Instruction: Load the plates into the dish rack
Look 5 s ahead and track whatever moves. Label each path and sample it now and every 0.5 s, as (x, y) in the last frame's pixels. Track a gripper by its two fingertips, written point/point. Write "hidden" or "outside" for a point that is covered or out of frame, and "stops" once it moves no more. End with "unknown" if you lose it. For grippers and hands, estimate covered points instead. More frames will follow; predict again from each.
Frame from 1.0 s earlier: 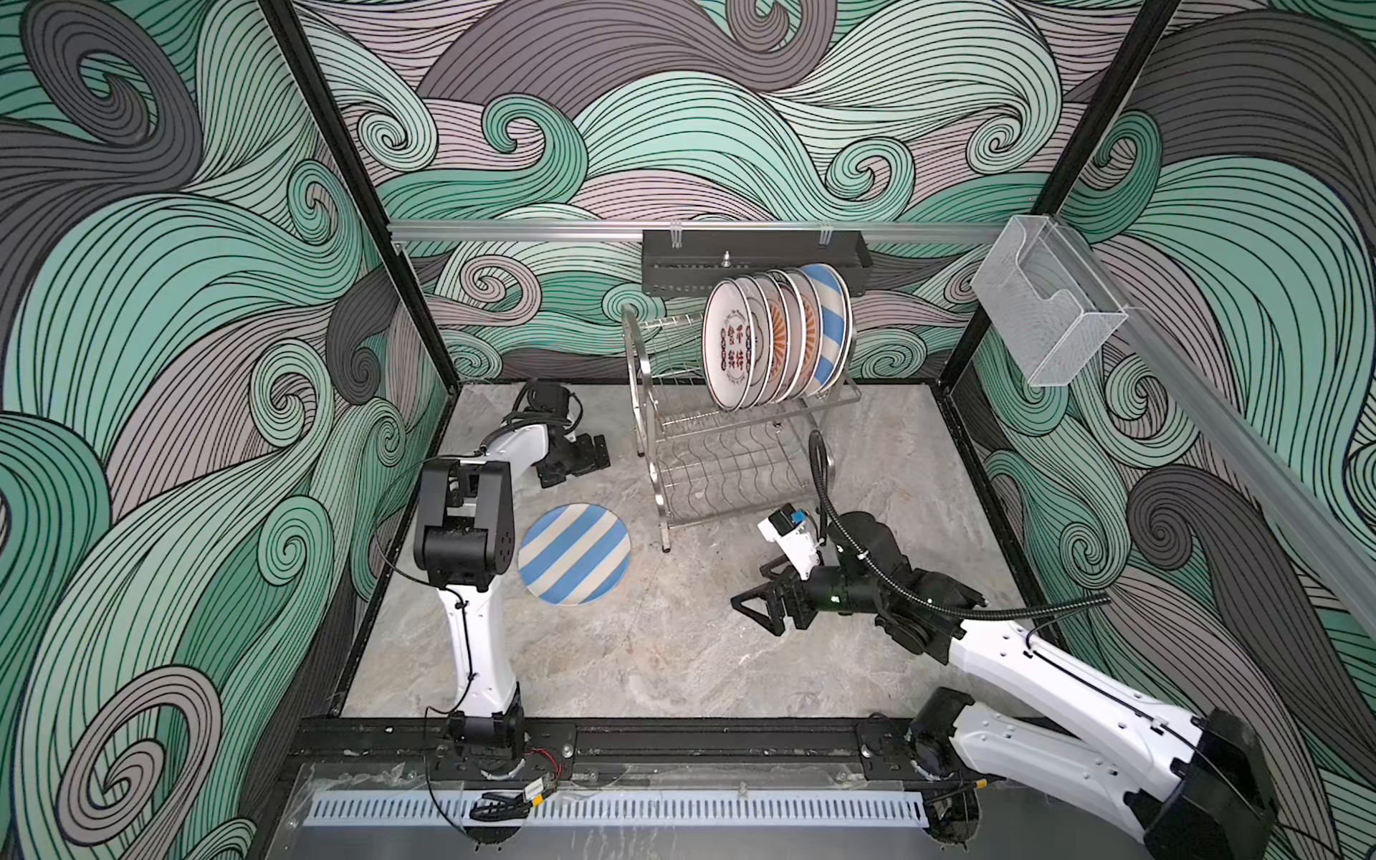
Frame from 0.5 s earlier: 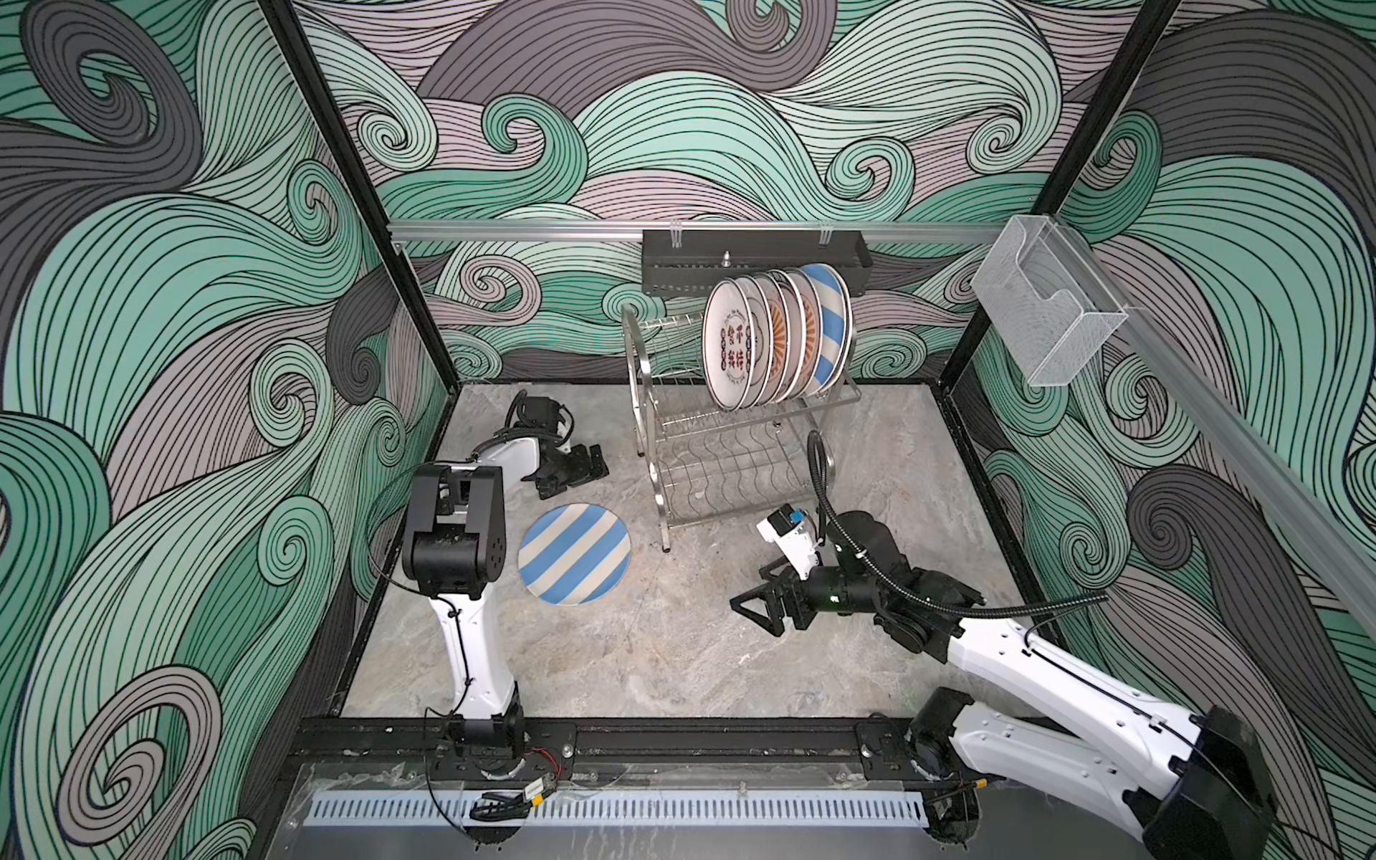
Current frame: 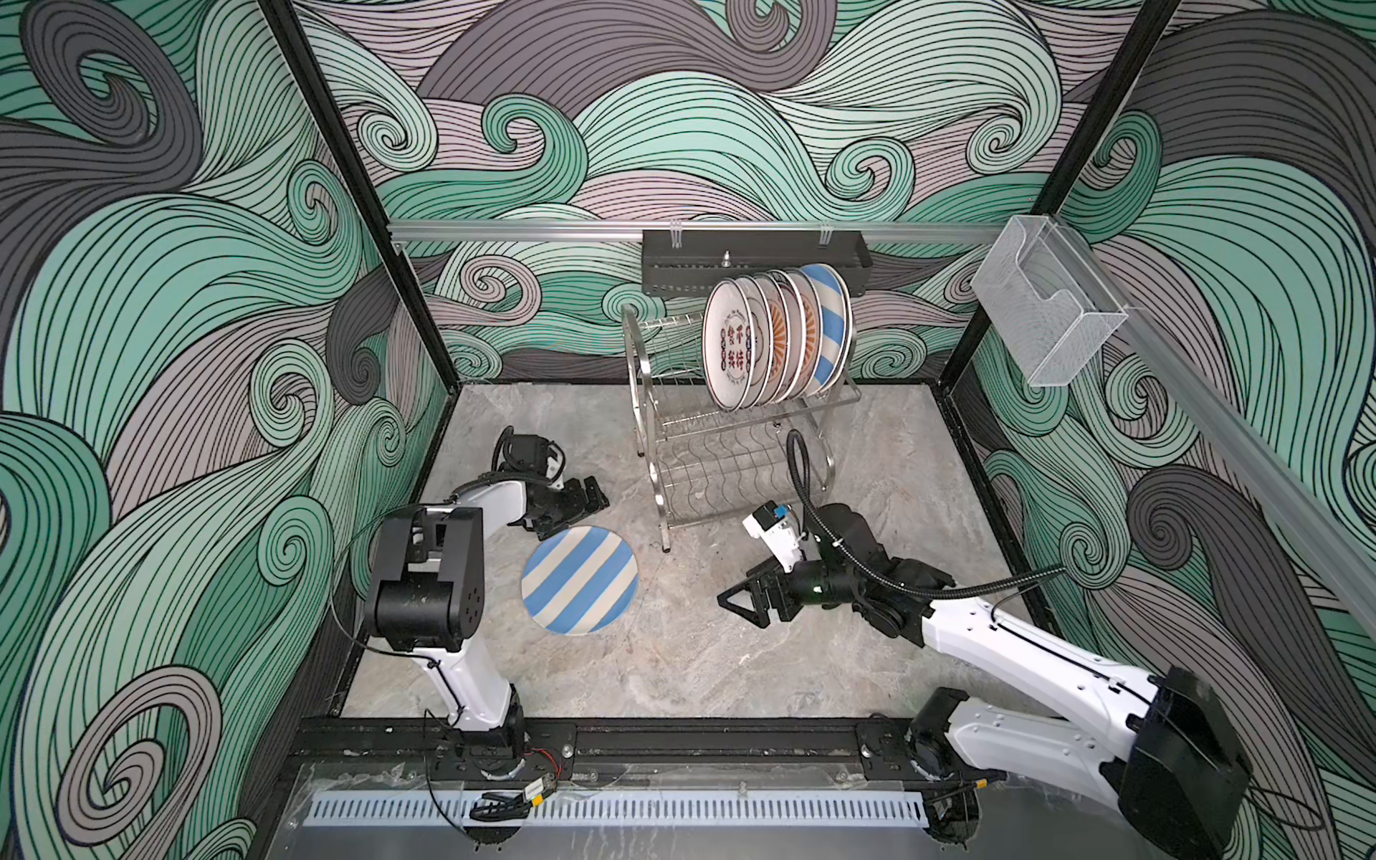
blue and white striped plate: (578, 578) (585, 592) (592, 606) (601, 617) (618, 618) (634, 619) (643, 619) (647, 606) (709, 574) (714, 468) (719, 362)
robot's left gripper: (568, 521)/(606, 501) (540, 557)/(582, 531) (529, 597)/(570, 566) (545, 601)/(582, 570) (570, 605)/(607, 578) (584, 600)/(621, 576) (589, 598)/(626, 575) (591, 570)/(631, 550) (561, 513)/(600, 496) (580, 526)/(614, 510) (581, 525)/(614, 510)
robot's right gripper: (719, 600)/(747, 577) (693, 626)/(720, 614) (657, 617)/(683, 611) (646, 612)/(673, 607) (656, 599)/(681, 600) (663, 599)/(682, 602) (671, 597)/(677, 598) (683, 586)/(684, 586) (745, 554)/(747, 554) (797, 447)/(799, 446) (763, 341)/(766, 340)

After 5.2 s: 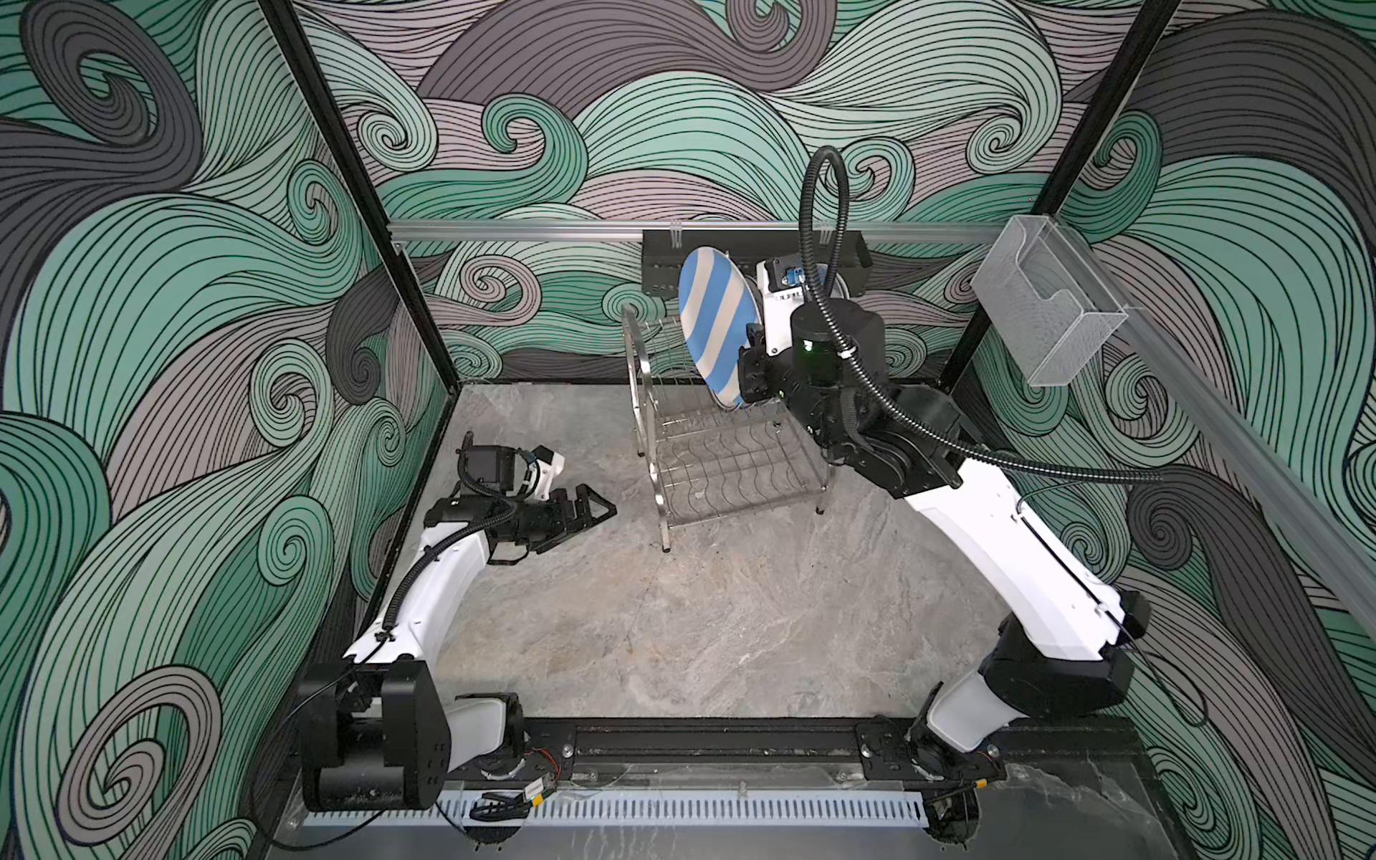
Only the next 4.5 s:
robot's left gripper: (580, 525)/(614, 510) (579, 524)/(613, 509) (578, 524)/(613, 509) (576, 522)/(612, 508) (576, 522)/(611, 508) (574, 522)/(610, 508) (556, 514)/(597, 500) (485, 505)/(536, 486) (485, 519)/(534, 507) (507, 497)/(554, 493)
robot's right gripper: (752, 327)/(756, 326) (733, 317)/(736, 316) (727, 324)/(730, 324) (728, 340)/(732, 339) (723, 342)/(731, 341) (714, 337)/(746, 332) (790, 353)/(840, 343) (861, 484)/(922, 484) (878, 502)/(933, 509) (861, 493)/(914, 498)

